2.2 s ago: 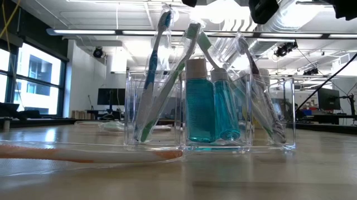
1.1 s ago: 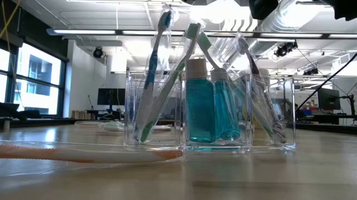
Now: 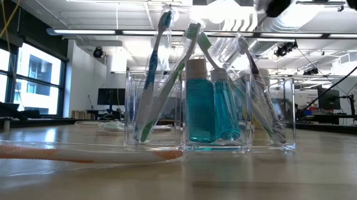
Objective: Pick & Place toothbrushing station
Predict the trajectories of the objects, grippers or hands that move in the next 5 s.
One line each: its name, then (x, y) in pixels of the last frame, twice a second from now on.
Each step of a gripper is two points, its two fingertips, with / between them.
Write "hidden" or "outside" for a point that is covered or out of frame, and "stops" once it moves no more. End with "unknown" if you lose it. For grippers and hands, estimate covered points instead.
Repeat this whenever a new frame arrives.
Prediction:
wrapped purple and white toothbrush: (261, 4) (283, 11) (274, 22) (255, 23) (243, 29) (247, 39) (251, 51) (250, 65) (248, 71) (241, 79) (243, 75)
robot's left gripper: outside outside outside outside (101, 0)/outside (102, 6)/outside (103, 10)/(100, 3) (102, 16)/(99, 10) stops
robot's right gripper: outside outside outside outside outside outside (231, 17)/(231, 18) (228, 33)/(227, 34) (227, 43)/(225, 48) (228, 45)/(223, 60) (232, 34)/(224, 55)

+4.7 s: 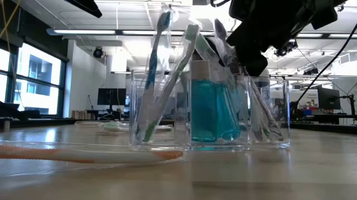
wrapped purple and white toothbrush: (240, 81) (245, 73) (245, 71) (240, 78) (237, 82) stops
robot's left gripper: (102, 16)/(99, 10) (102, 16)/(99, 10) (102, 16)/(98, 10) (102, 16)/(99, 10) (102, 16)/(99, 10) (102, 17)/(99, 12) (102, 17)/(99, 12) (101, 21)/(98, 17) (102, 30)/(98, 27) (107, 24)/(103, 20) (108, 22)/(104, 16)
robot's right gripper: (228, 43)/(221, 61) (243, 15)/(231, 40) outside/(260, 11) (248, 38)/(249, 43) (235, 76)/(239, 81) (220, 107)/(225, 109) (223, 129)/(228, 129) (226, 131)/(228, 131) (230, 128)/(230, 128) (234, 95)/(234, 95) (246, 50)/(247, 50)

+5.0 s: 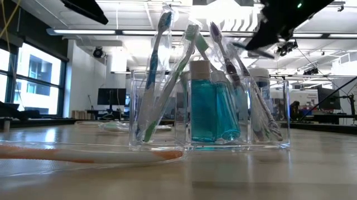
wrapped blue and white toothbrush: (252, 50) hidden hidden hidden hidden hidden hidden hidden (249, 3) hidden (190, 2)
robot's left gripper: (108, 22)/(104, 16) outside outside outside outside outside outside outside outside outside outside
robot's right gripper: (246, 50)/(247, 50) outside outside outside outside outside outside outside outside outside outside

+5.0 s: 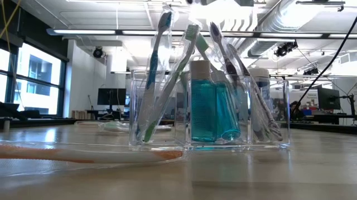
wrapped blue and white toothbrush: (190, 2) (153, 29) (149, 54) (150, 63) (148, 67) (147, 71) (156, 72) (168, 71) (176, 71) stops
robot's left gripper: outside outside (167, 18)/(168, 17) (169, 35)/(169, 33) (168, 50)/(168, 48) (165, 52)/(166, 48) (173, 46)/(175, 25) (189, 9)/outside (158, 1)/outside (104, 37)/(102, 38) (110, 94)/(109, 95)
robot's right gripper: outside outside outside outside/(250, 1) outside/(250, 1) outside/(250, 1) outside/(250, 1) outside/(249, 0) (252, 0)/(250, 7) stops

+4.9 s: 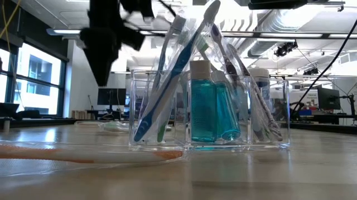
wrapped green and white toothbrush: (125, 128) (125, 128) (125, 128) (125, 128) (125, 128) (124, 128) (124, 107) (126, 52) (128, 9) hidden hidden
robot's left gripper: (104, 85)/(102, 86) (121, 111)/(126, 107) (122, 118)/(128, 115) (120, 125)/(127, 122) (120, 138)/(127, 137) (116, 139)/(116, 139) (111, 126)/(111, 126) (118, 68)/(118, 68) outside outside outside
robot's right gripper: (252, 0)/(250, 7) (252, 2)/(251, 8) (252, 2)/(251, 9) (252, 2)/(251, 9) (251, 3)/(250, 10) (251, 4)/(250, 10) (252, 6)/(251, 11) (252, 6)/(251, 12) outside/(248, 5) outside outside

